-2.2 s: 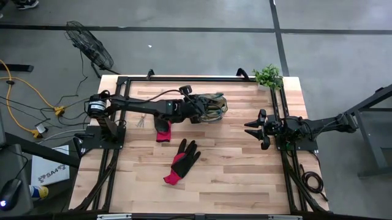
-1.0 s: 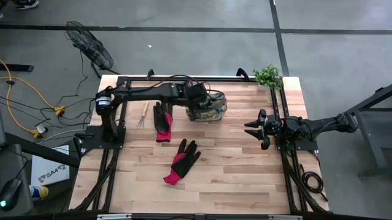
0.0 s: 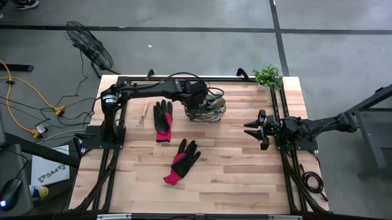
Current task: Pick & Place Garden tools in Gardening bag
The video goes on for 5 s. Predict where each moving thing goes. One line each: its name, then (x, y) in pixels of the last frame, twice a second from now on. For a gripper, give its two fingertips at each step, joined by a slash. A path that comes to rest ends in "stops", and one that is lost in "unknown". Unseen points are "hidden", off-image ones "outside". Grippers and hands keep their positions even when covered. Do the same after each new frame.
robot's left gripper: (195, 103)/(196, 105) (194, 106)/(194, 108) (193, 106)/(194, 109) (193, 105)/(195, 109) (195, 101)/(197, 106) (194, 98)/(195, 103) (184, 93)/(186, 98) (171, 92)/(174, 97) (163, 97)/(166, 101) (149, 108)/(154, 111) (145, 115)/(150, 118)

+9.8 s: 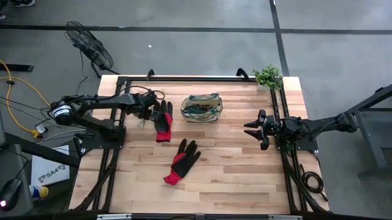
small wooden-handled rake: (146, 115) (145, 115) (148, 114) (152, 113) (160, 111) (169, 107) (177, 101) (186, 101) (192, 101) (195, 103) (197, 105)
robot's left gripper: (144, 116)/(146, 117) (144, 117)/(146, 118) (143, 116)/(145, 117) (152, 112)/(154, 114) (161, 110)/(163, 111) (169, 107)/(171, 109) (178, 99)/(179, 101) (192, 94)/(193, 97) (204, 95)/(205, 97) (204, 98)/(205, 100) (198, 100)/(199, 102)

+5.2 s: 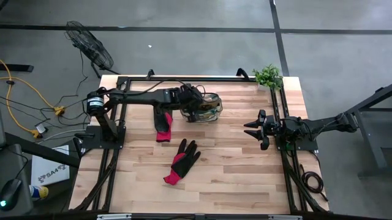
robot's left gripper: (198, 101)/(199, 104) (199, 104)/(199, 106) (197, 105)/(197, 108) (196, 105)/(196, 108) (196, 105)/(197, 108) (197, 102)/(197, 109) (198, 99)/(198, 106) (198, 97)/(199, 105) (198, 95)/(200, 103) (190, 100)/(192, 108) (174, 104)/(179, 111)

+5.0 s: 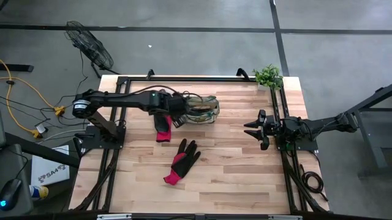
robot's left gripper: (174, 104)/(179, 111) (160, 110)/(166, 115) (158, 120)/(165, 125) (155, 120)/(165, 124) (155, 119)/(166, 123) (161, 120)/(171, 123) (159, 121)/(169, 125) (157, 125)/(166, 128) (158, 126)/(164, 128) (160, 127)/(163, 128) (162, 130)/(162, 130)

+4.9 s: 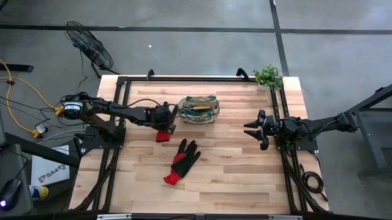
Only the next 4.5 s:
black and red glove: (165, 121) (159, 126) (157, 122) (162, 101) (185, 100) (186, 104) (183, 105) (187, 106) (193, 108) (197, 110)
robot's left gripper: (162, 129)/(162, 130) (157, 130)/(157, 130) (158, 123)/(158, 123) (161, 102)/(161, 102) (180, 101)/(180, 101) (181, 103)/(181, 103) (175, 99)/(175, 99) (179, 97)/(179, 97) (191, 97)/(191, 97) (200, 98)/(200, 98)

